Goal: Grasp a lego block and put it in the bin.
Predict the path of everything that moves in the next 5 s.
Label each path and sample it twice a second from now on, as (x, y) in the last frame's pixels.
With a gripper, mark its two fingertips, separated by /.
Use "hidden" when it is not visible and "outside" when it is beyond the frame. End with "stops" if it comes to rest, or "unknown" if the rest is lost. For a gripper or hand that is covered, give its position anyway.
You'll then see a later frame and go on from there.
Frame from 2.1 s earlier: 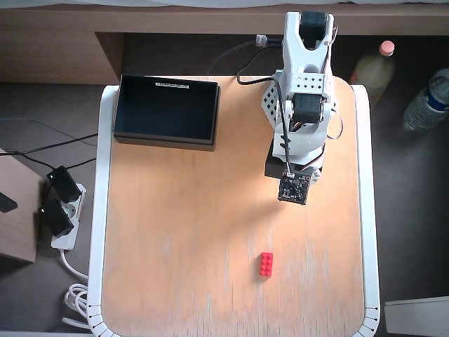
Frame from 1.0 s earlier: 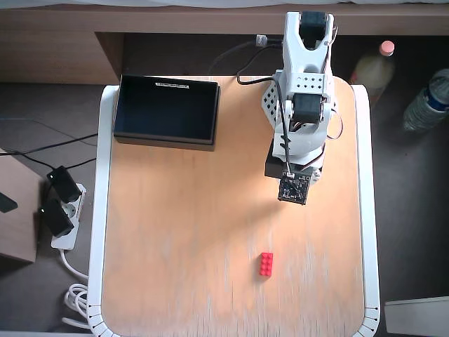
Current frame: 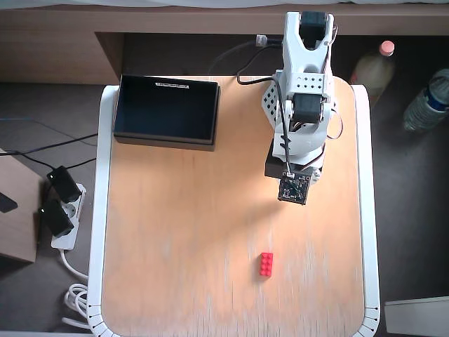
white robot gripper: (289, 194)/(296, 195) (288, 199)/(295, 199) (286, 202)/(294, 201) (274, 225)/(282, 225) (261, 248)/(270, 249) (254, 263)/(266, 265) (255, 264)/(278, 267) (256, 264)/(286, 268) (259, 263)/(290, 270) (260, 264)/(281, 268) (257, 264)/(271, 267)

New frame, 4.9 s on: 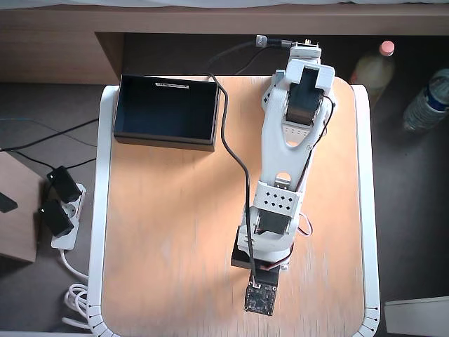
red lego brick: hidden hidden hidden (196, 194) (157, 119) (153, 98) (154, 101) (157, 103) (163, 122) hidden (163, 123)
white robot gripper: (260, 265)/(274, 267) (250, 262)/(264, 265) (233, 253)/(245, 258) (189, 191)/(201, 202) (153, 113)/(158, 128) (150, 90)/(153, 107) (151, 94)/(154, 111) (155, 96)/(158, 113) (147, 91)/(149, 114) (148, 137)/(153, 151) (192, 187)/(199, 190)

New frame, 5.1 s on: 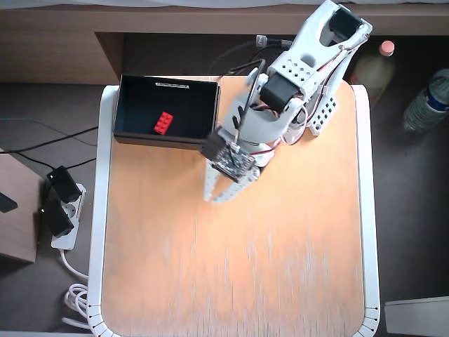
white robot gripper: (206, 200)/(214, 201) (257, 215)/(265, 216) (274, 215)/(281, 214) (279, 217)/(286, 217) (285, 208)/(292, 208) (288, 195)/(295, 196) stops

